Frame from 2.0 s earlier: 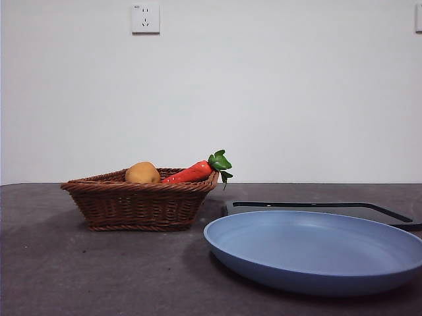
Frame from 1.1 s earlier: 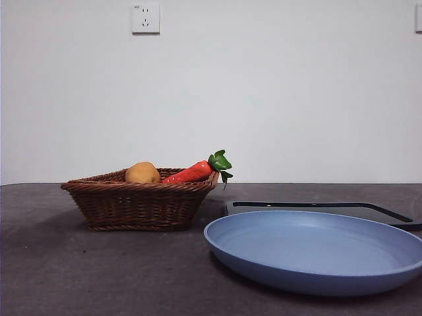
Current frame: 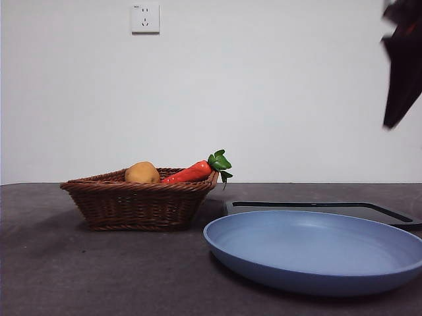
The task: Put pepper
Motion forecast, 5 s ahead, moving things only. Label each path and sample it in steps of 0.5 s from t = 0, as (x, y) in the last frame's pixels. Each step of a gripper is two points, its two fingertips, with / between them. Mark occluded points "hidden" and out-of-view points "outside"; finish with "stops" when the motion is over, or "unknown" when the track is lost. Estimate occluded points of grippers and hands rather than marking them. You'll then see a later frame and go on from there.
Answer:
blue plate: (315, 252) (315, 252) (307, 254) (332, 107) (348, 38) (348, 38) (348, 38) (346, 47) (332, 106) (293, 146) (280, 152)
green pepper: hidden hidden hidden hidden hidden hidden hidden hidden (176, 53) (230, 106) (259, 138)
left gripper: outside outside outside (61, 54)/(93, 29) (123, 142)/(156, 136) (124, 191)/(153, 189) (121, 202)/(147, 201) (127, 190)/(143, 189) (138, 82)/(166, 84) (195, 110)/(224, 113) (220, 137)/(250, 142)
right gripper: (388, 128)/(421, 132) (352, 217)/(390, 226) (370, 240)/(378, 239) (403, 97)/(409, 99) outside outside outside outside (402, 115)/(407, 117) (365, 143)/(371, 144) (352, 149)/(358, 150)

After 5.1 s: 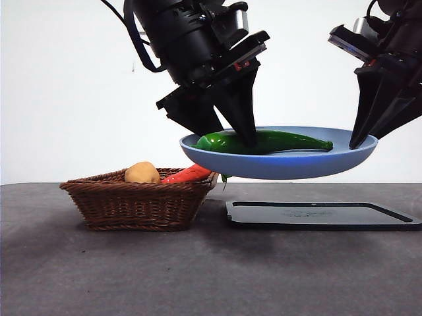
blue plate: (279, 152) (280, 150) (314, 164) (311, 203) stops
green pepper: (262, 142) (263, 140) (307, 158) (307, 198) stops
left gripper: (222, 140)/(253, 145) (218, 91)/(243, 78) outside outside outside outside outside outside outside outside outside
right gripper: (351, 148)/(357, 149) (353, 147)/(358, 149) (377, 166)/(382, 169) (368, 202)/(377, 207) (368, 164)/(392, 173) outside outside outside outside outside outside

